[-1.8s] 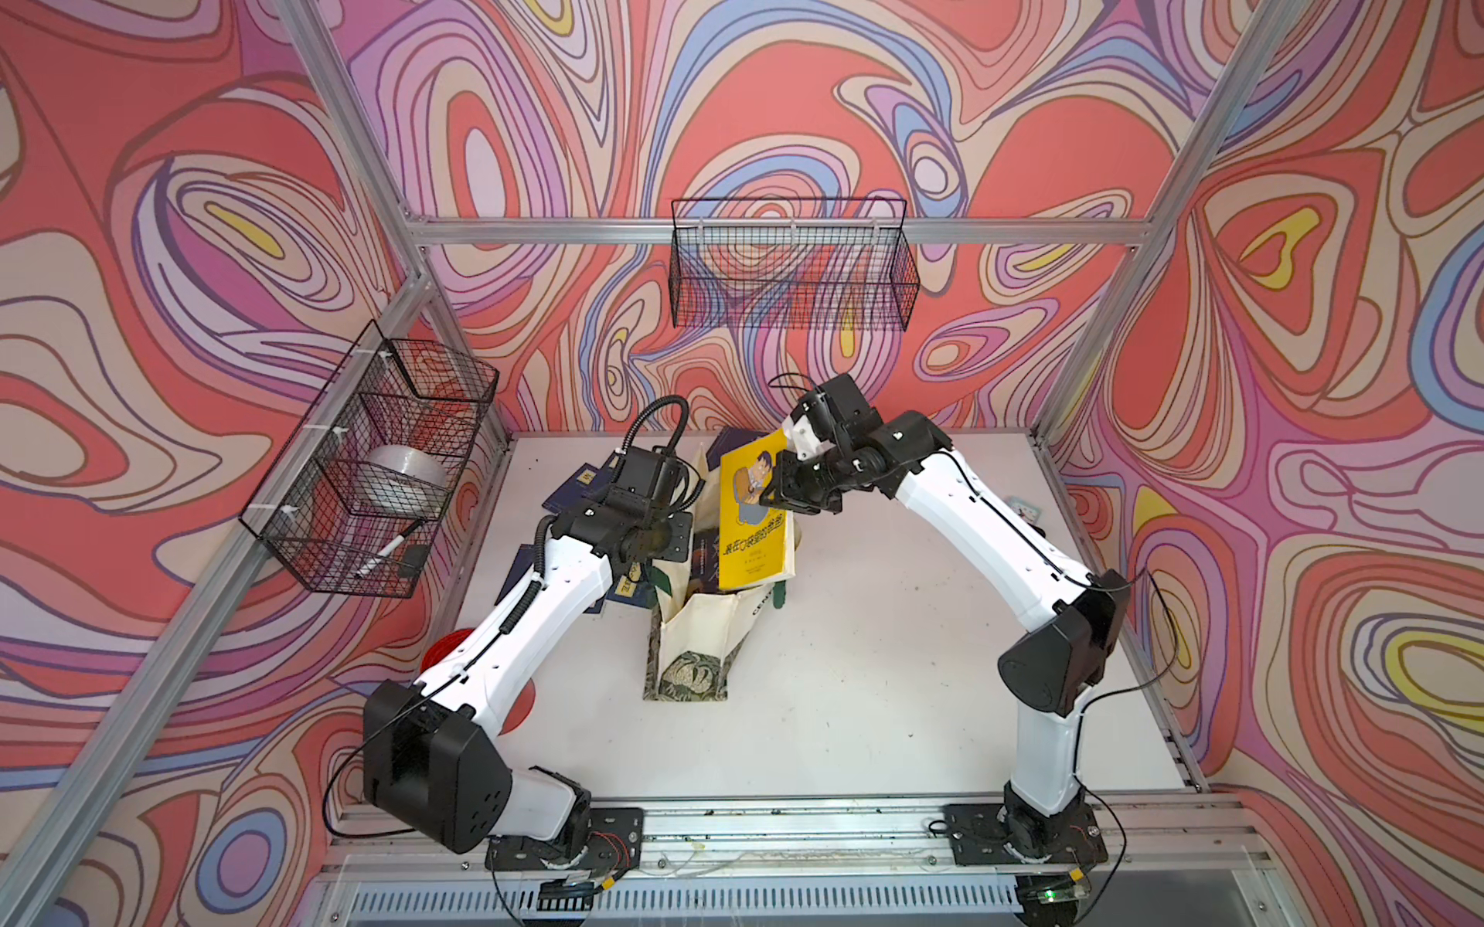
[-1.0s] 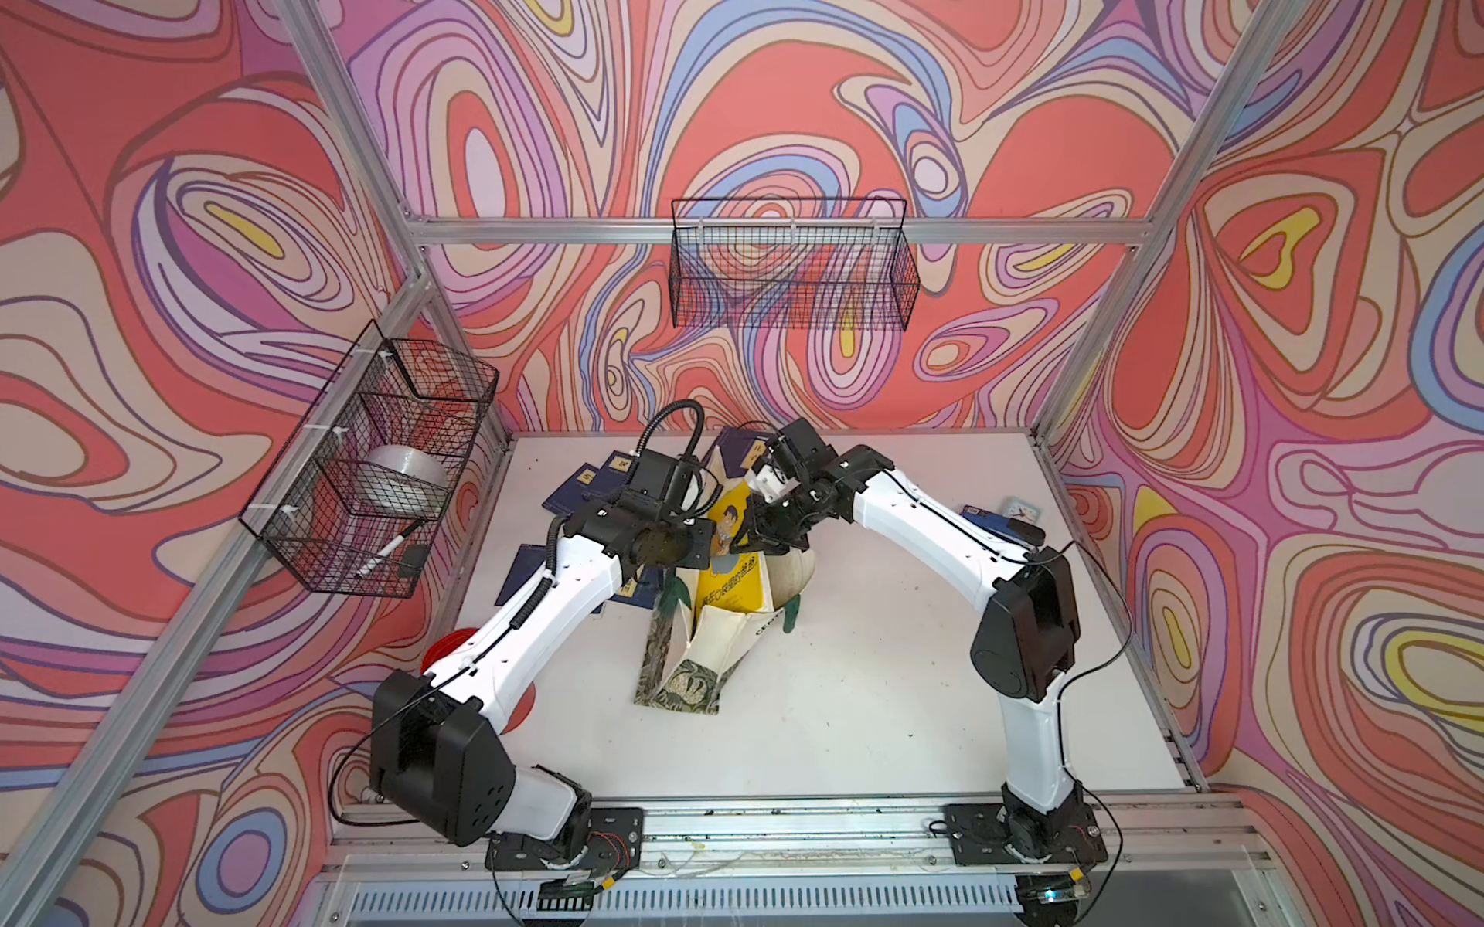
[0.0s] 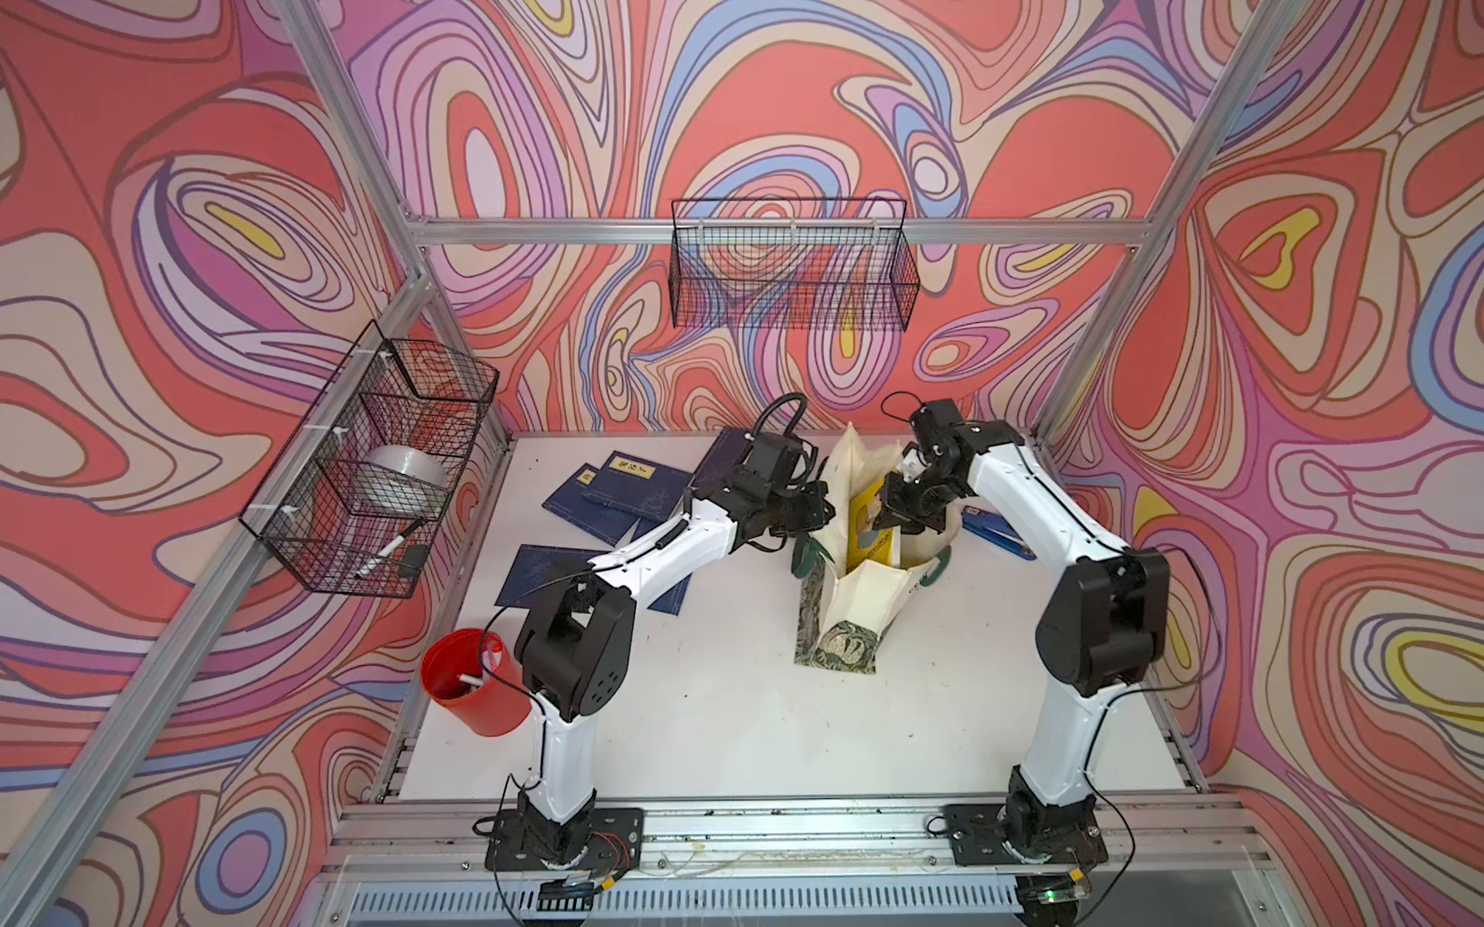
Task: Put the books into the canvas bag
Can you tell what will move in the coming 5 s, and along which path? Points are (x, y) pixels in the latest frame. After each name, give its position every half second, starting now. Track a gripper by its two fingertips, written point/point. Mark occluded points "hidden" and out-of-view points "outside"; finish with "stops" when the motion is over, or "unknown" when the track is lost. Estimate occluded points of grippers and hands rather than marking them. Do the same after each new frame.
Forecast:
yellow book: (872, 526) (840, 533) (849, 531) hidden (849, 531) stops
dark blue book: (656, 568) (656, 568) (656, 568) (656, 568) (656, 568) (672, 572) (703, 616) (707, 614) (691, 611) (685, 616) (687, 591)
robot's left gripper: (834, 513)/(835, 512) (781, 504)/(798, 501) (733, 462)/(757, 462) (644, 533)/(668, 527) (622, 552)/(651, 546) (644, 564)/(666, 554) (661, 625)/(683, 612) (670, 617)/(687, 601) (667, 614)/(683, 598) (675, 619)/(679, 615) (674, 596)/(677, 592)
robot's right gripper: (875, 527)/(882, 530) (822, 510)/(842, 517) (843, 462)/(868, 468) (706, 511)/(727, 508) (692, 570)/(715, 568) (688, 578)/(713, 577) (708, 597)/(734, 597) (715, 602)/(742, 602) (702, 597)/(718, 601) (683, 594)/(701, 602) (683, 542)/(707, 548)

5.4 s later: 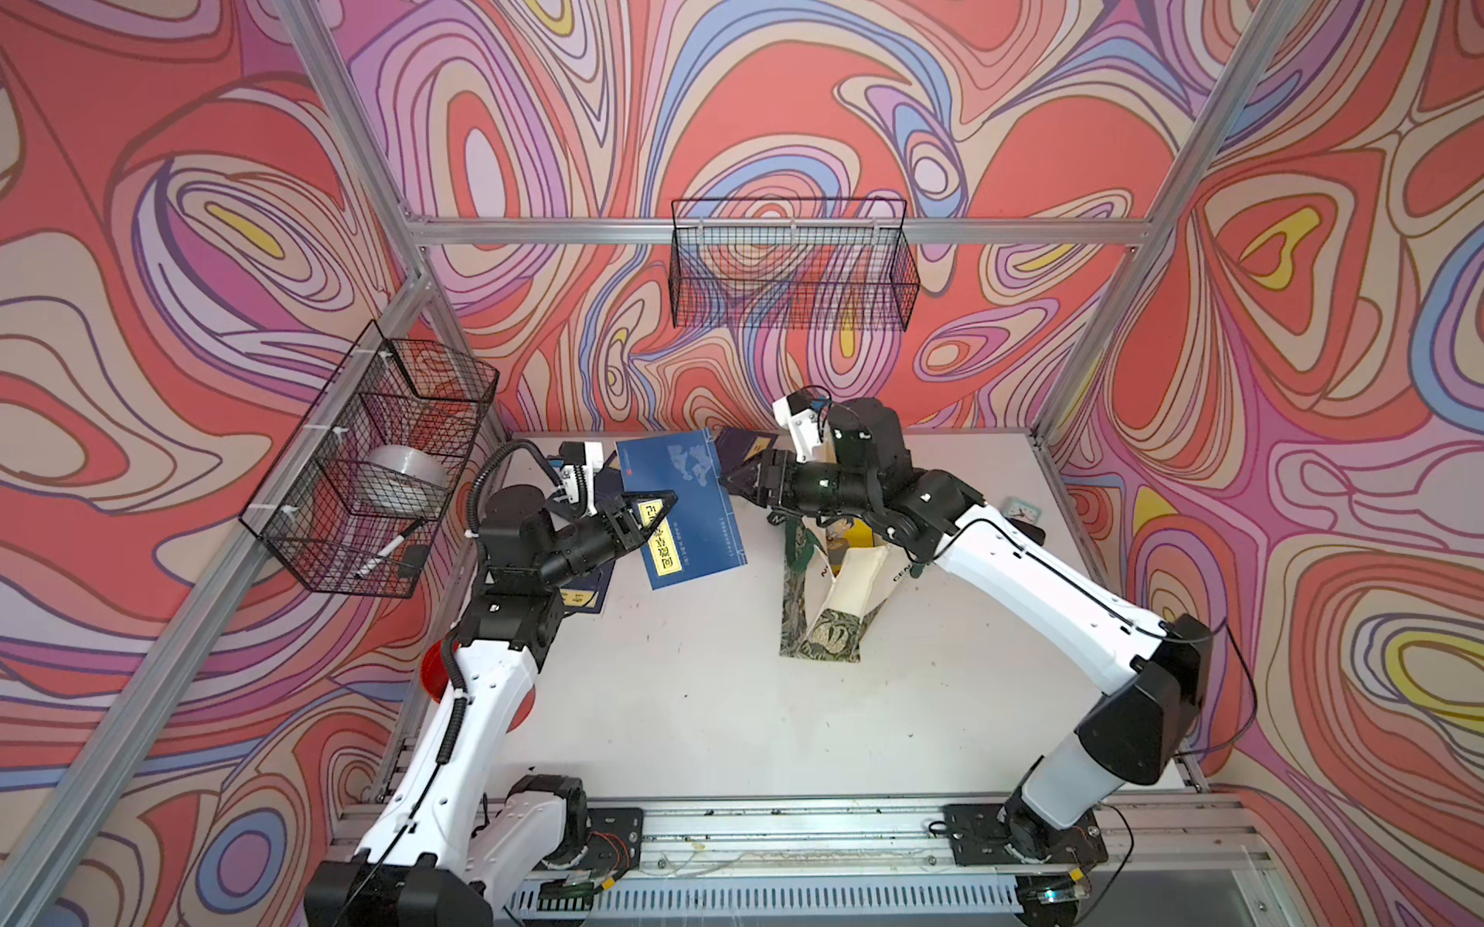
dark blue book: (682, 508) (686, 501) (686, 497) (694, 494) (836, 451) (873, 471) (865, 479) (844, 498) (831, 514) (821, 528) (823, 528)
robot's left gripper: (670, 500)/(673, 498) (677, 491)/(679, 489) (678, 487)/(679, 485) (659, 503)/(680, 487) (655, 545)/(700, 525) (746, 515)/(783, 508) (797, 510)/(821, 503) (799, 503)/(799, 503) (802, 489)/(802, 489) (775, 495)/(798, 494) (671, 464)/(708, 460)
robot's right gripper: (720, 480)/(741, 487) (706, 485)/(722, 491) (714, 484)/(729, 489) (713, 481)/(716, 482) (852, 440)/(857, 441) (892, 461)/(897, 462) (876, 461)/(880, 463) (858, 490)/(862, 492) (816, 509)/(820, 510) (815, 499)/(841, 507) (786, 456)/(814, 456)

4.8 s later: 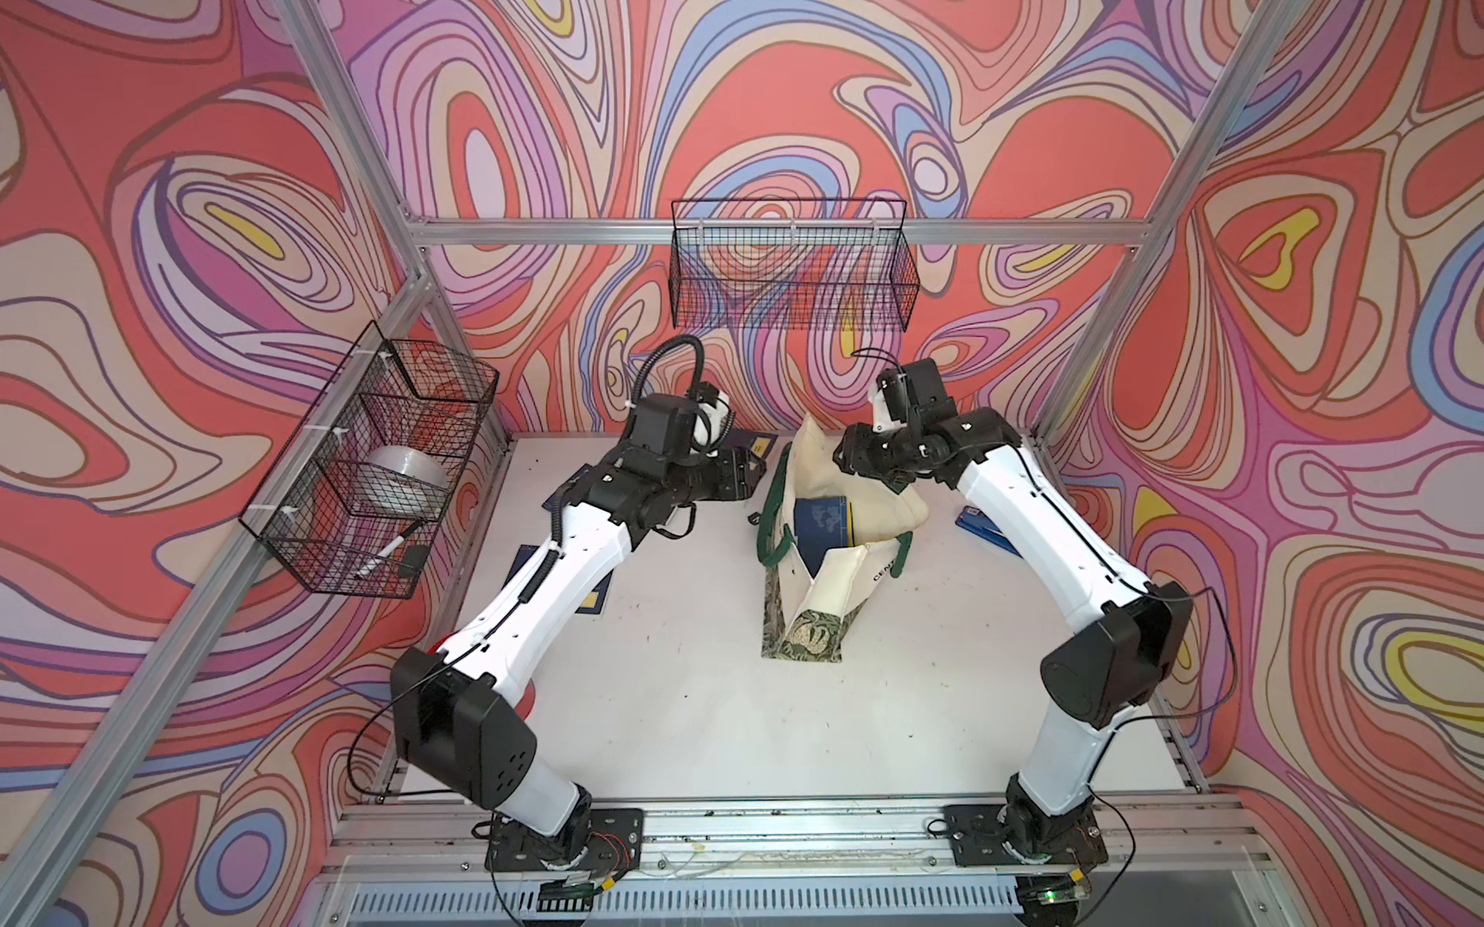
dark blue book: (556, 579) (556, 579) (556, 579) (556, 579) (556, 579) (556, 579) (556, 579) (566, 602) (591, 615) (600, 620) (604, 613)
robot's left gripper: (733, 467)/(764, 466) (602, 536)/(642, 528) (584, 572)/(625, 567) (625, 594)/(663, 580) (608, 539)/(640, 531) (575, 540)/(600, 532) (559, 568)/(586, 547) (576, 595)/(593, 577) (652, 627)/(674, 614) (575, 641)/(609, 610) (592, 656)/(617, 630)
robot's right gripper: (834, 457)/(861, 463) (684, 508)/(712, 501) (676, 557)/(700, 551) (686, 566)/(710, 560) (693, 563)/(718, 557) (695, 567)/(719, 560) (695, 566)/(720, 559) (698, 562)/(723, 555) (698, 578)/(722, 572) (673, 588)/(695, 583) (643, 610)/(665, 604)

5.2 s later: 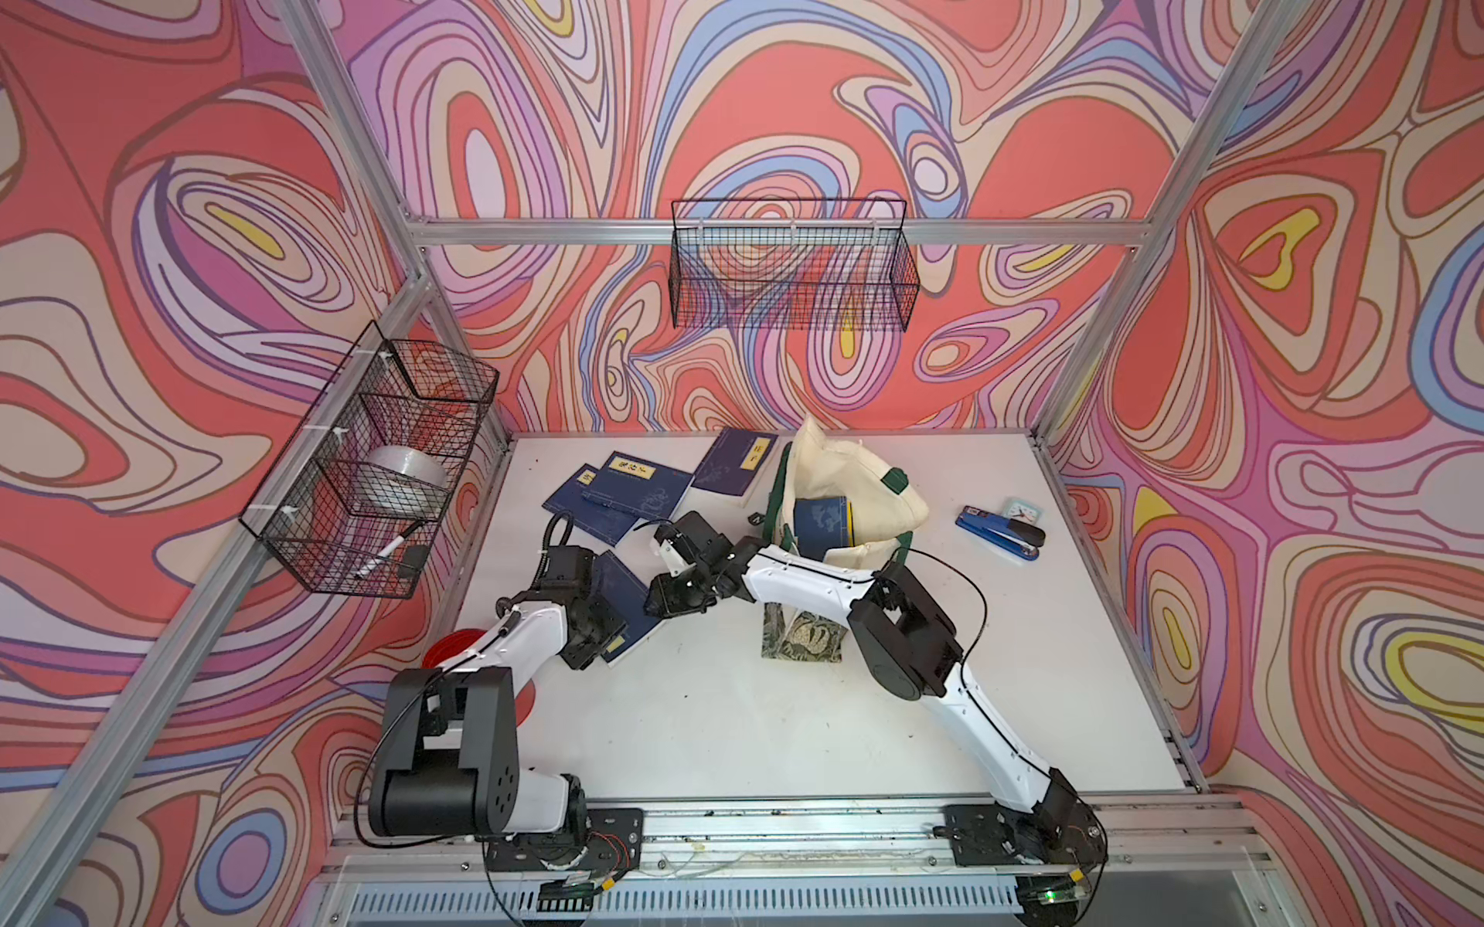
dark blue book: (608, 607) (634, 602) (653, 570) (700, 481) (821, 434) (853, 453) (832, 477) (834, 474) (817, 494) (811, 508) (809, 521)
robot's left gripper: (597, 649)/(618, 627) (628, 651)/(649, 632) (634, 653)/(659, 632) (644, 569)/(677, 546) (747, 503)/(785, 490) (777, 511)/(806, 504) (785, 504)/(788, 503) (789, 505)/(790, 505) (788, 503)/(789, 503) (786, 501)/(787, 501) (779, 495)/(786, 493)
robot's right gripper: (645, 611)/(662, 608) (661, 624)/(677, 626) (671, 615)/(674, 615) (702, 508)/(706, 507) (849, 476)/(853, 476) (858, 496)/(863, 496) (845, 510)/(849, 510) (851, 504)/(855, 505) (829, 527)/(833, 528) (795, 548)/(799, 549) (786, 537)/(816, 543)

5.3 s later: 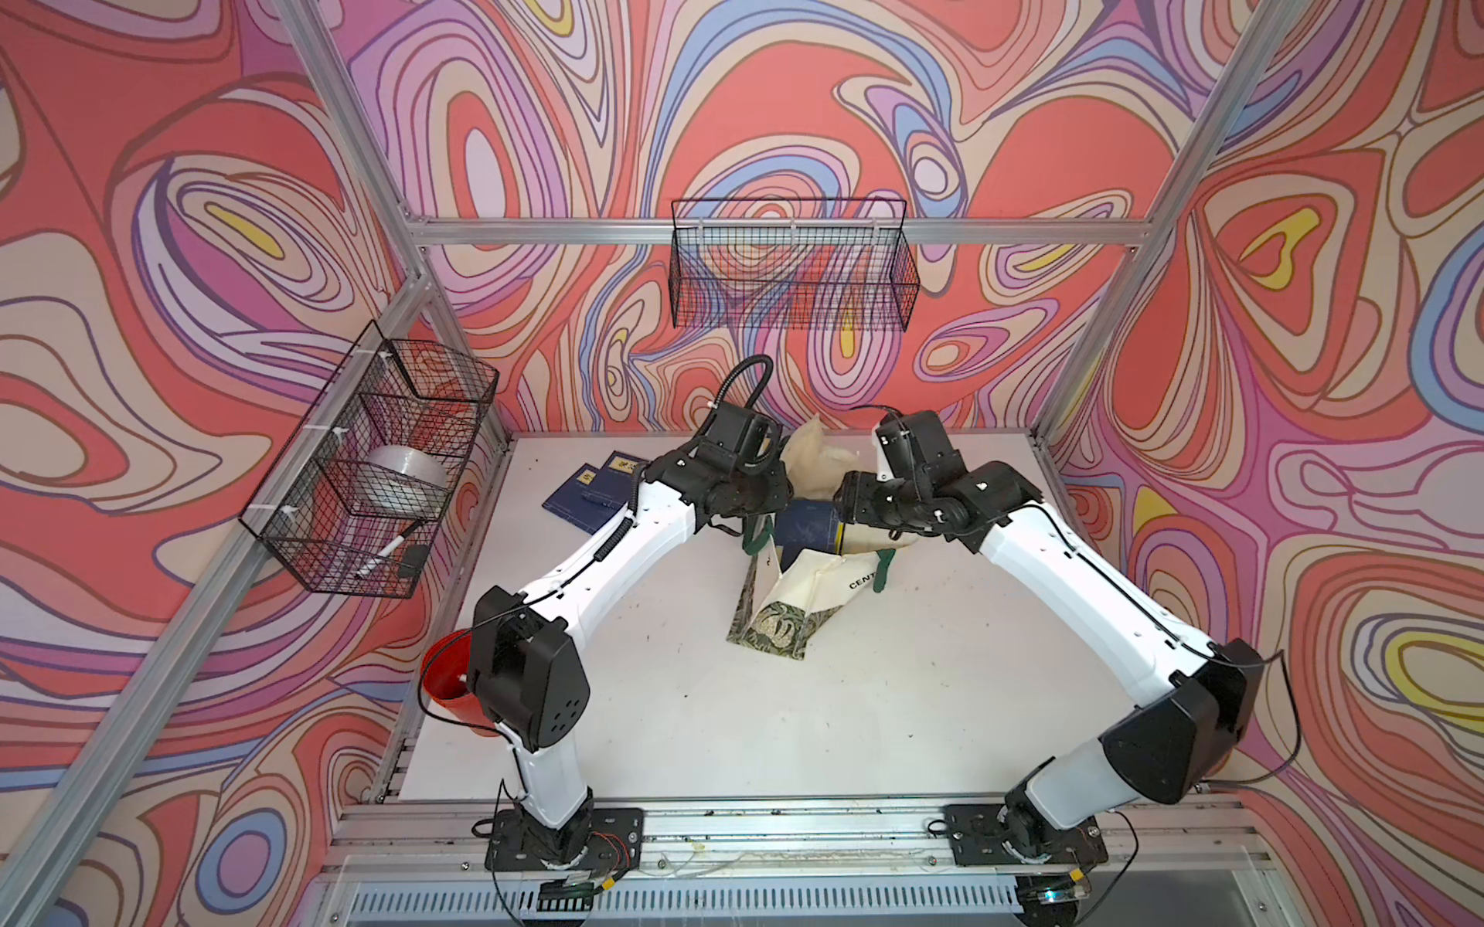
cream canvas bag: (814, 538) (814, 538) (847, 538) (907, 540) stops
dark blue book: (807, 528) (809, 528) (840, 531) (897, 533) stops
dark blue book: (733, 461) (733, 461) (733, 461) (733, 461) (733, 461) (733, 461) (733, 461) (733, 461) (735, 467) (739, 511) (731, 577)
robot's left gripper: (770, 495)/(792, 490) (770, 502)/(789, 500) (822, 515)/(823, 515) (845, 504)/(873, 505) (788, 467)/(821, 465) (687, 490)/(709, 479) (697, 466)/(716, 456) (697, 451)/(717, 441) (703, 465)/(720, 455) (710, 512)/(728, 501) (690, 614)/(711, 602)
robot's right gripper: (836, 500)/(873, 506) (897, 539)/(935, 549) (936, 532)/(937, 532) (973, 497)/(1001, 508) (894, 455)/(922, 460) (724, 501)/(751, 501) (742, 487)/(765, 491) (745, 474)/(766, 481) (742, 481)/(758, 487) (757, 518)/(772, 522) (744, 606)/(766, 607)

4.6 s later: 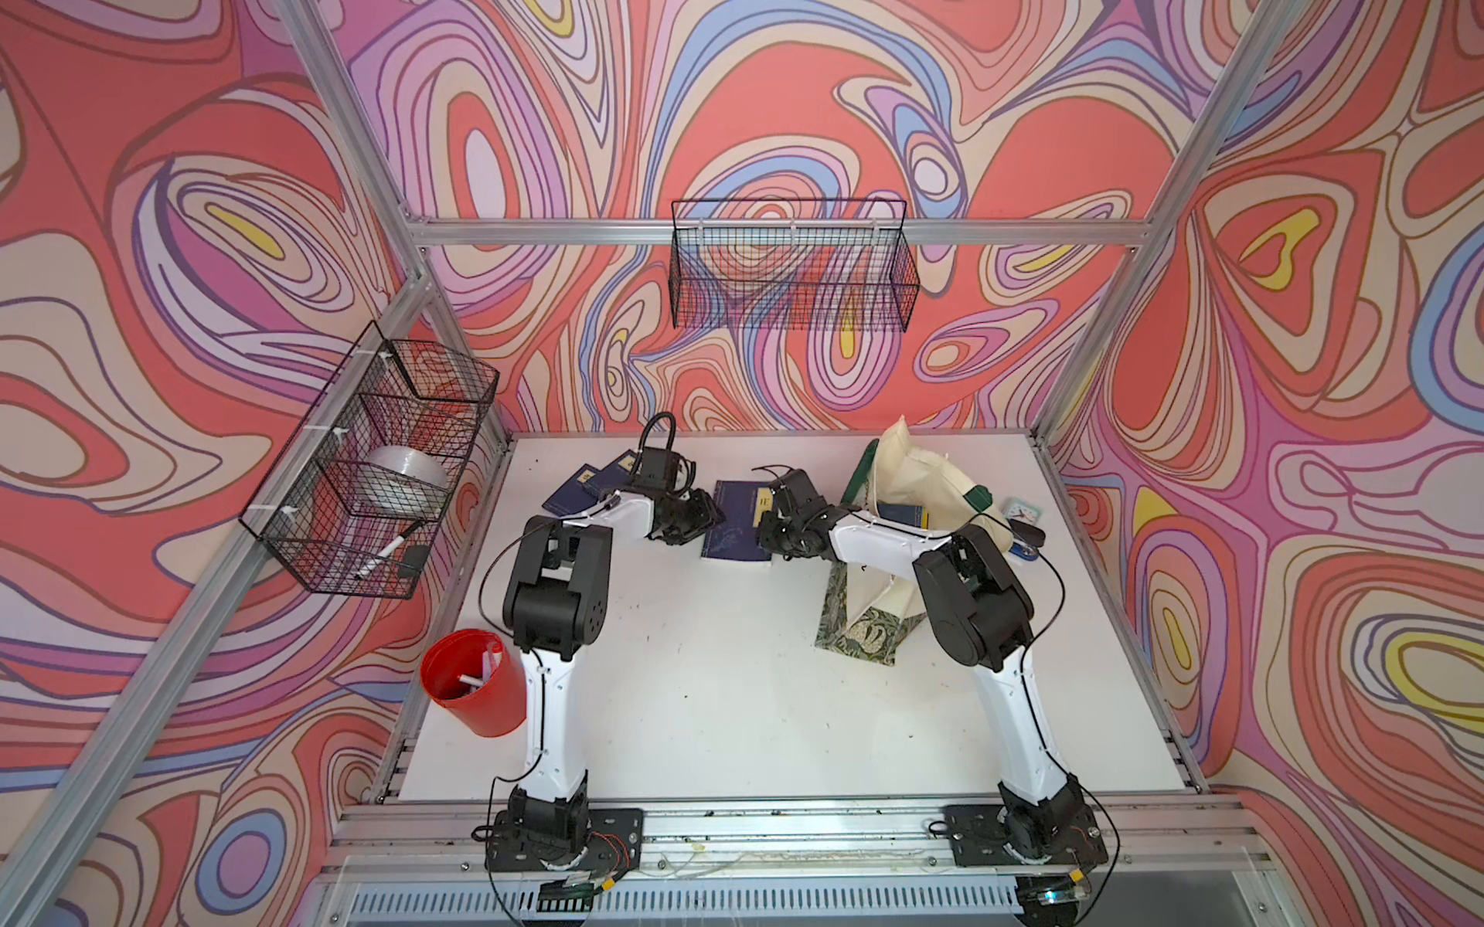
dark blue book: (740, 521) (729, 591) (719, 604) (709, 586) (696, 528) (696, 480) (707, 457) (711, 454) (726, 453) (811, 437) (892, 455)
robot's left gripper: (709, 528)/(727, 518) (686, 628)/(708, 615) (690, 621)/(706, 603) (703, 610)/(709, 597) (687, 558)/(689, 556) (683, 500)/(685, 500) (695, 480)/(697, 481) (697, 477)/(698, 478) (705, 482)/(706, 483) (692, 485)/(709, 488) (806, 503)/(836, 511)
robot's right gripper: (756, 535)/(772, 539) (745, 616)/(767, 615) (743, 612)/(763, 612) (727, 610)/(747, 612) (743, 584)/(767, 584) (753, 486)/(783, 480) (741, 495)/(766, 488) (748, 478)/(749, 478) (735, 498)/(734, 498) (806, 468)/(809, 468) (924, 494)/(930, 495)

